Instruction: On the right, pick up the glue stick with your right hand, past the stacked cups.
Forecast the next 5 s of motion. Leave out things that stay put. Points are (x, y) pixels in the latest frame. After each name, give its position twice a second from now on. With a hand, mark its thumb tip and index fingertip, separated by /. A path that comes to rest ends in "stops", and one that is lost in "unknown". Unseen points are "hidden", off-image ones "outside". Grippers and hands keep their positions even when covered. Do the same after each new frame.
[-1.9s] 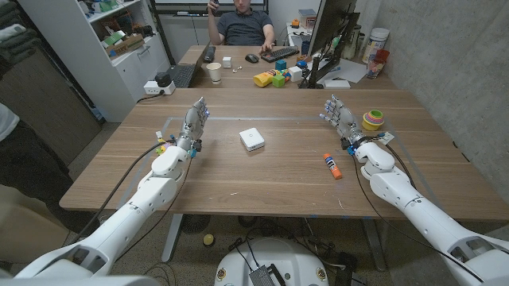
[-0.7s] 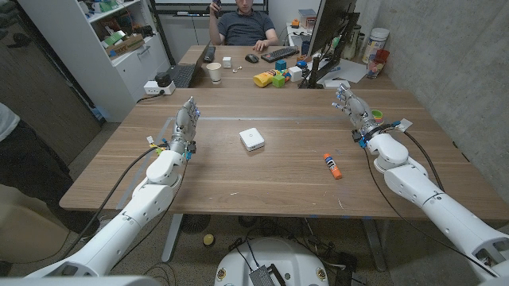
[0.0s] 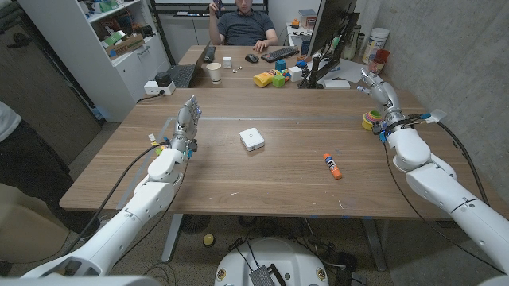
left robot hand: (192, 106)/(194, 95) (193, 104)/(195, 94) (195, 103)/(197, 93) stops
right robot hand: (358, 87)/(363, 70) (370, 72)/(377, 61) (380, 62)/(389, 54) (380, 68)/(391, 57) (379, 74)/(392, 61) (364, 84)/(380, 67) (345, 93)/(365, 74) (339, 102)/(359, 84) (339, 112)/(358, 95) (341, 123)/(358, 105) (342, 133)/(356, 115)

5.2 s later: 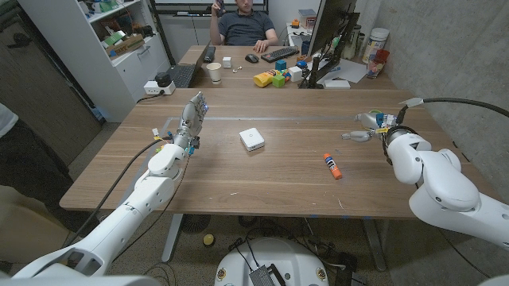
left robot hand: (196, 102)/(200, 91) (196, 101)/(200, 91) (196, 101)/(199, 90) (195, 100)/(198, 90) (195, 99)/(197, 88) (195, 97)/(198, 86) (195, 95)/(198, 84) stops
right robot hand: (342, 137)/(355, 119) (338, 145)/(351, 128) (331, 151)/(345, 136) (322, 156)/(337, 143) (319, 162)/(334, 149) (320, 168)/(333, 155) (321, 172)/(332, 161) (324, 171)/(333, 164) (326, 170)/(334, 165) (328, 166)/(335, 160) (331, 159)/(336, 153)

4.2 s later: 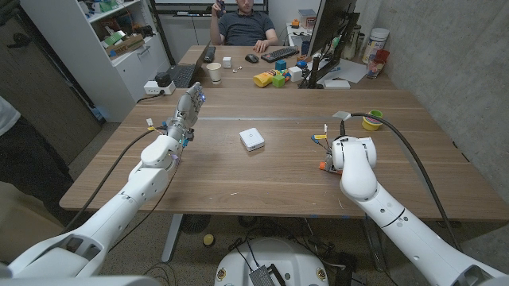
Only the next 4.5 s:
orange glue stick: (332, 169) (334, 162) (336, 155) (338, 147) (340, 133) (341, 121) (343, 109) (344, 98) (346, 87) (347, 78)
right robot hand: (327, 170)/(335, 164) (329, 163)/(336, 157) (331, 156)/(337, 150) (334, 148)/(337, 141) (335, 135)/(338, 127) (337, 122)/(339, 114) (340, 110)/(340, 102) (343, 99)/(342, 91) (345, 90)/(345, 81) (345, 84)/(347, 72)

